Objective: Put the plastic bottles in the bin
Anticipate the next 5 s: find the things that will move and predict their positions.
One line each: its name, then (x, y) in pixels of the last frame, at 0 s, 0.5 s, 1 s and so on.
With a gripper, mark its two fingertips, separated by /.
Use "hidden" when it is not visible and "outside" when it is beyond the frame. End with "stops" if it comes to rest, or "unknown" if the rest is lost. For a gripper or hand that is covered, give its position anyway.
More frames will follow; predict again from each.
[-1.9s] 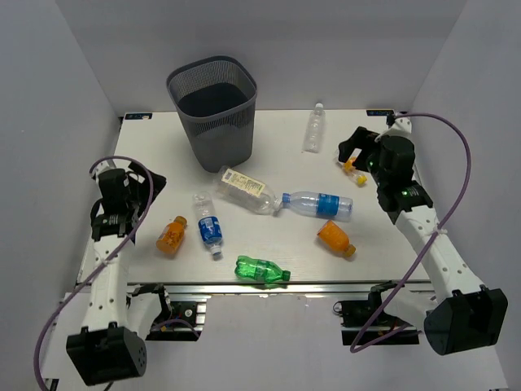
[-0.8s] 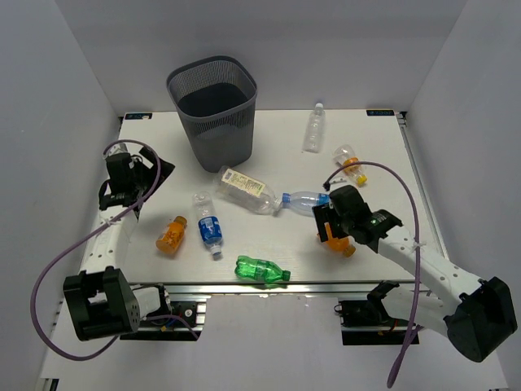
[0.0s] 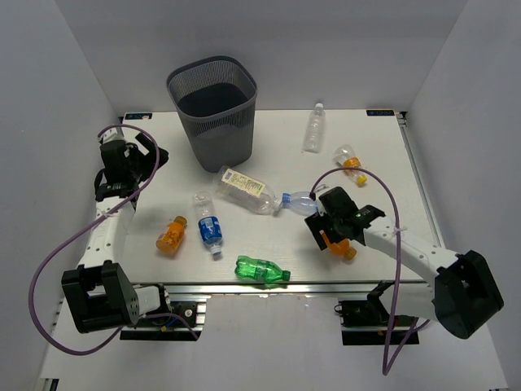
orange juice bottle: (337, 244) (322, 230) (277, 129) (245, 108) (231, 128) hidden hidden hidden hidden hidden hidden
small blue-label bottle: (208, 225) (208, 225) (208, 225) (208, 225) (208, 225) (208, 225) (210, 222) (196, 178) (199, 100) (213, 120) (216, 131)
robot's left gripper: (147, 168)/(166, 152) (146, 169)/(165, 153) (157, 183)/(173, 166) (171, 194)/(189, 177) (181, 206)/(201, 191) (194, 219)/(216, 207) (204, 222)/(219, 215) (187, 189)/(203, 180) (173, 83)/(191, 71) (182, 80)/(209, 66) (166, 132)/(193, 118)
robot's right gripper: (320, 241)/(342, 229) (314, 230)/(327, 221) (264, 123)/(278, 113) (223, 65)/(238, 57) (223, 71)/(246, 57) (288, 142)/(314, 135) (328, 160)/(355, 163) (342, 164)/(371, 168) (326, 172)/(354, 168) (296, 200)/(315, 181) (273, 250)/(276, 221)

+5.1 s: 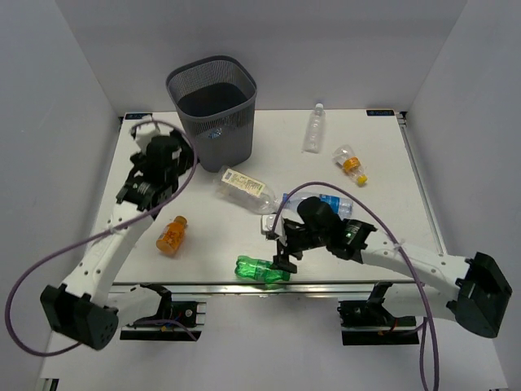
green bottle: (261, 270) (261, 270) (242, 237) (239, 82) (217, 74) (215, 125) stops
orange juice bottle: (172, 236) (172, 236) (172, 236) (172, 236) (172, 236) (172, 236) (174, 236) (177, 237) (189, 234) (188, 211) (167, 64)
robot's left gripper: (163, 166)/(189, 151) (165, 211)/(189, 195) (161, 217)/(184, 200) (158, 221)/(181, 203) (159, 223)/(182, 206) (161, 225)/(184, 208) (166, 229)/(190, 214) (167, 230)/(191, 217) (182, 243)/(201, 232) (181, 214)/(198, 202) (170, 81)/(191, 69)
robot's right gripper: (268, 266)/(268, 238) (259, 281)/(260, 255) (242, 253)/(246, 234) (228, 91)/(244, 76) (209, 85)/(225, 73) (205, 84)/(224, 63) (241, 124)/(257, 93) (254, 176)/(268, 153) (261, 181)/(276, 160) (275, 182)/(295, 164) (299, 182)/(320, 165)

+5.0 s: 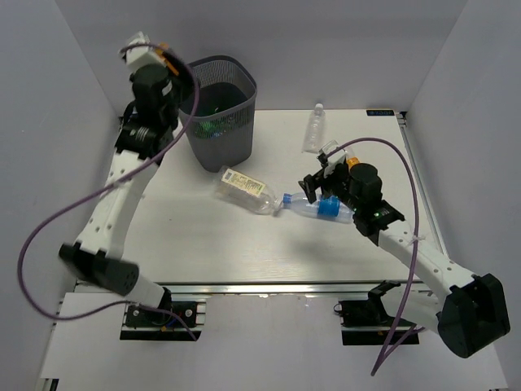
orange juice bottle: (165, 62) (221, 116) (231, 124) (231, 125) (231, 125) (231, 125) hidden (234, 121) stops
large blue-label bottle with blue cap: (318, 205) (318, 205) (318, 207) (314, 196) (309, 181) (299, 177) (288, 161) (228, 86) (201, 100) (195, 106) (195, 107)
robot's left gripper: (170, 81)/(191, 69) (195, 76)/(221, 66) (183, 63)/(211, 52) (205, 122)/(228, 112) (264, 151)/(286, 146) (287, 145)/(296, 143) (270, 124)/(282, 122) (194, 53)/(206, 47) (167, 59)/(184, 46) (161, 39)/(185, 24) (156, 83)/(181, 71)
robot's right gripper: (299, 182)/(320, 165) (308, 203)/(319, 180) (313, 215)/(323, 195) (321, 204)/(330, 193) (298, 185)/(308, 175) (286, 180)/(295, 169) (287, 176)/(304, 158) (306, 166)/(329, 152) (344, 158)/(368, 154) (350, 167)/(372, 161) (351, 174)/(362, 172)

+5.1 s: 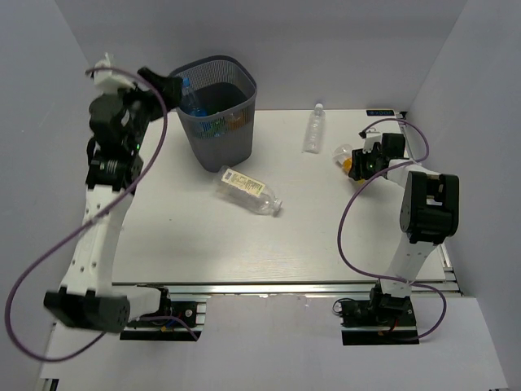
small clear bottle with yellow cap: (349, 165) (301, 162) (264, 166) (249, 165) (232, 133) (190, 78) (208, 95) (215, 124) (219, 126) stops
clear unlabelled bottle: (314, 129) (314, 129) (314, 129) (314, 129) (314, 129) (314, 129) (314, 129) (314, 129) (314, 129) (317, 135) (310, 163)
robot's left gripper: (155, 90)/(180, 78) (206, 142)/(226, 133) (234, 153)/(254, 146) (241, 154)/(256, 148) (221, 129)/(240, 122) (162, 60)/(181, 46) (179, 73)/(204, 62) (172, 64)/(198, 52) (158, 130)/(182, 117) (171, 151)/(193, 137) (209, 154)/(229, 146)
robot's right gripper: (350, 175)/(361, 172) (313, 175)/(322, 171) (265, 182)/(272, 175) (253, 181)/(260, 173) (262, 176)/(280, 163) (299, 160)/(322, 154) (312, 157)/(336, 155) (311, 140)/(334, 140) (307, 124)/(328, 127) (310, 136)/(326, 138) (301, 166)/(316, 164)

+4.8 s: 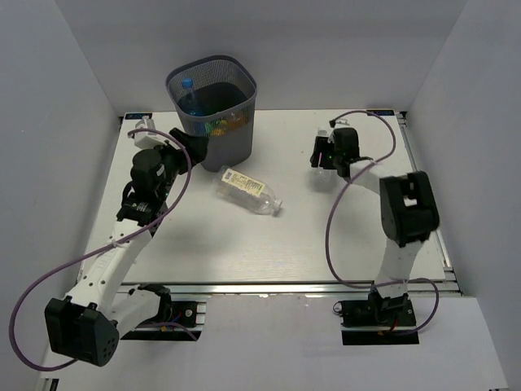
clear unlabelled bottle: (322, 156) (282, 179) (282, 188) (277, 172) (242, 119) (214, 84) (208, 101) (205, 108) stops
large clear bottle with yellow label: (247, 191) (247, 191) (247, 191) (247, 191) (247, 191) (247, 191) (247, 191) (246, 190) (244, 191) (242, 193) (238, 186)
robot's left gripper: (187, 149)/(207, 138) (243, 159)/(262, 155) (269, 164)/(284, 162) (263, 157)/(278, 154) (208, 85)/(225, 76) (187, 58)/(203, 47) (174, 70)/(197, 55) (157, 51)/(183, 35) (128, 142)/(150, 121) (132, 177)/(151, 154) (125, 183)/(143, 158)
robot's right gripper: (311, 159)/(327, 160) (276, 189)/(284, 179) (271, 199)/(276, 185) (272, 203)/(281, 184) (278, 203)/(290, 183) (284, 211)/(296, 190) (279, 214)/(290, 194) (269, 202)/(276, 188) (269, 203)/(273, 195) (266, 206)/(270, 198) (266, 196)/(270, 186)

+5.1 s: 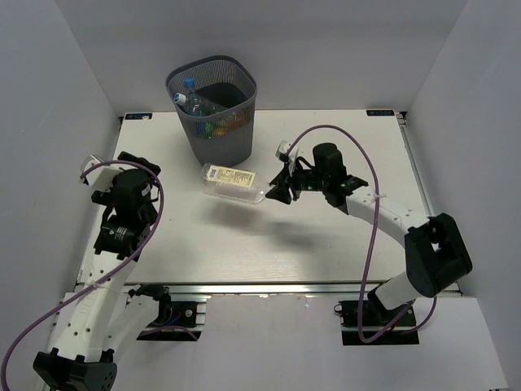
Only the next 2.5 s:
large clear bottle with yellow label: (237, 184) (230, 167) (219, 99) (222, 89) (222, 99) (222, 99)
robot's left gripper: (124, 183)/(142, 159) (120, 186)/(138, 161) (118, 187)/(136, 162) (121, 187)/(140, 162) (123, 186)/(141, 162) (136, 187)/(155, 164)
robot's right gripper: (265, 194)/(269, 184) (263, 175)/(267, 164) (246, 97)/(254, 84) (233, 91)/(251, 72) (267, 99)/(292, 81) (298, 184)/(322, 176)

